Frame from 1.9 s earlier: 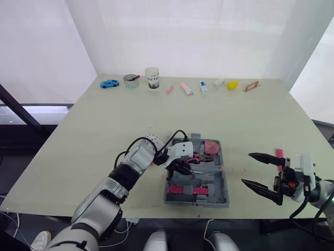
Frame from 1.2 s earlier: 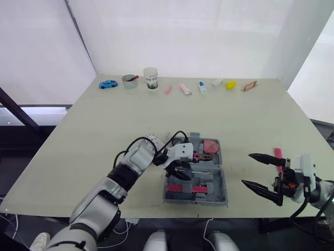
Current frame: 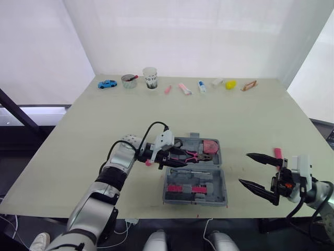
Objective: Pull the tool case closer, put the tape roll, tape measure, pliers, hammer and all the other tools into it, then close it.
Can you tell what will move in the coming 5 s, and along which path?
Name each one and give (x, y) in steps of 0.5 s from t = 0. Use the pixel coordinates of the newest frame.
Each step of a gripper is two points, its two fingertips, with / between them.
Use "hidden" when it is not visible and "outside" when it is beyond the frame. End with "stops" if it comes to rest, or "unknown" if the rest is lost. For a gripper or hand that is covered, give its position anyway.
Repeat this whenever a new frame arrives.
left gripper: (188, 154)/(188, 165) (194, 166)/(193, 169) (194, 169)/(194, 171) (194, 170)/(194, 172) (194, 170)/(194, 172) (194, 170)/(193, 172) (189, 158)/(189, 160) (160, 145)/(165, 151) (121, 157)/(135, 168) (111, 166)/(127, 176) (144, 145)/(150, 165)
right gripper: (246, 154)/(239, 179) (246, 154)/(239, 179) (246, 154)/(239, 179) (246, 154)/(239, 179) (246, 155)/(239, 180) (246, 156)/(239, 180) (249, 156)/(240, 180) (266, 159)/(252, 176) (291, 171)/(270, 179) (303, 189)/(278, 192) (288, 174)/(282, 175)

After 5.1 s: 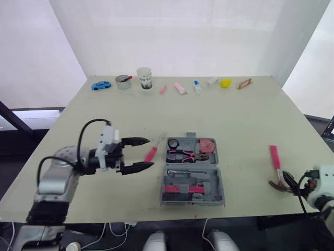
pink-handled hammer: (278, 169) (278, 169) (278, 168) (270, 164) (244, 163) (213, 172) (193, 178) (191, 179) stops
left gripper: (150, 141)/(154, 163) (167, 138)/(167, 164) (171, 138)/(170, 164) (169, 139)/(168, 165) (162, 141)/(159, 167) (152, 148)/(146, 176) (146, 153)/(138, 181) (146, 154)/(138, 182) (146, 155)/(139, 184) (145, 153)/(140, 180) (141, 150)/(141, 174)
right gripper: (285, 172)/(282, 172) (276, 174)/(272, 175) (281, 172)/(276, 174) (274, 167)/(270, 169) (249, 164)/(247, 168) (219, 170)/(218, 174) (199, 172)/(198, 178) (193, 170)/(192, 177) (186, 167)/(185, 176) (184, 163)/(184, 165) (190, 147)/(192, 150)

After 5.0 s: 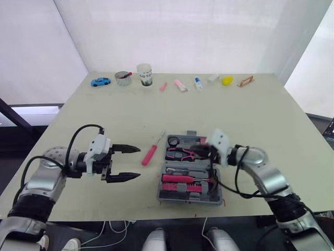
pink-handled screwdriver: (154, 151) (154, 151) (154, 151) (154, 151) (154, 151) (156, 150) (153, 150) (152, 149) (154, 145) (173, 182) (180, 192)
left gripper: (141, 150)/(141, 174) (119, 159)/(127, 177) (97, 169)/(113, 180) (101, 162)/(119, 170) (130, 146)/(146, 155) (148, 149)/(163, 152) (149, 149)/(158, 151) (150, 149)/(154, 151) (151, 145)/(154, 151) (169, 177)/(170, 187) (178, 188)/(177, 198)
right gripper: (190, 147)/(192, 150) (244, 169)/(235, 173) (298, 191)/(279, 195) (309, 187)/(289, 196) (250, 152)/(239, 173) (235, 142)/(226, 165) (234, 140)/(225, 164) (234, 140)/(225, 164) (240, 148)/(232, 173) (252, 159)/(243, 183) (256, 166)/(247, 191)

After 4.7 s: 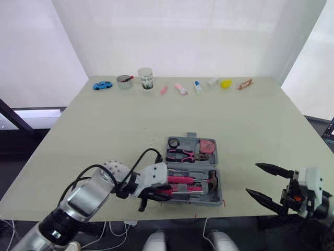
pink-handled screwdriver: (175, 192) (183, 192) (189, 193) (190, 196) stops
left gripper: (172, 187)/(172, 198) (181, 189)/(181, 197) (187, 191)/(187, 198) (190, 194)/(189, 201) (193, 192)/(193, 202) (193, 189)/(194, 204) (194, 186)/(194, 196) (195, 182)/(194, 189) (189, 193)/(189, 196) (187, 195)/(187, 197) (149, 177)/(156, 186)
right gripper: (255, 164)/(245, 189) (257, 167)/(248, 193) (257, 169)/(249, 195) (257, 170)/(249, 196) (258, 170)/(249, 196) (258, 169)/(249, 195) (257, 168)/(248, 194) (256, 167)/(248, 192) (256, 166)/(248, 191) (256, 168)/(247, 194) (271, 173)/(259, 193)

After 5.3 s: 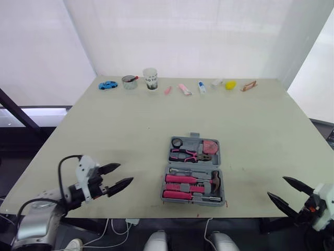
grey tool case: (193, 171) (193, 171) (193, 171) (193, 171) (193, 171) (193, 171) (194, 174) (196, 177) (195, 178) stops
thin clear tester screwdriver: (188, 171) (188, 171) (188, 171) (188, 171) (188, 171) (188, 171) (189, 174) (190, 178) (189, 179) stops
pink-handled hammer: (193, 180) (193, 180) (193, 180) (193, 180) (193, 180) (193, 180) (194, 184) (196, 188) (195, 189) stops
pink-handled screwdriver: (191, 197) (191, 197) (191, 197) (191, 197) (191, 197) (191, 197) (193, 201) (195, 205) (195, 207) stops
left gripper: (121, 164)/(134, 178) (120, 166)/(132, 177) (148, 160)/(153, 167) (157, 164)/(157, 166) (163, 163)/(163, 165) (168, 164)/(168, 166) (170, 166)/(169, 168) (171, 169)/(171, 171) (170, 171)/(170, 173) stops
right gripper: (282, 177)/(267, 192) (277, 178)/(263, 190) (242, 165)/(237, 169) (224, 169)/(224, 171) (220, 168)/(220, 170) (218, 168)/(218, 170) (218, 170)/(218, 172) (219, 172)/(219, 174) (221, 172)/(221, 174) (224, 172)/(224, 174) (231, 164)/(228, 169)

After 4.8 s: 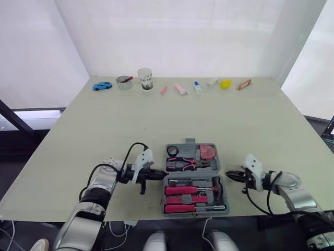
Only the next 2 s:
left gripper: (169, 173)/(168, 175) (168, 169)/(168, 171) (190, 197)/(190, 200) stops
right gripper: (225, 173)/(225, 175) (240, 151)/(231, 162) (222, 146)/(213, 151) (210, 149)/(205, 152) (202, 150)/(199, 153)

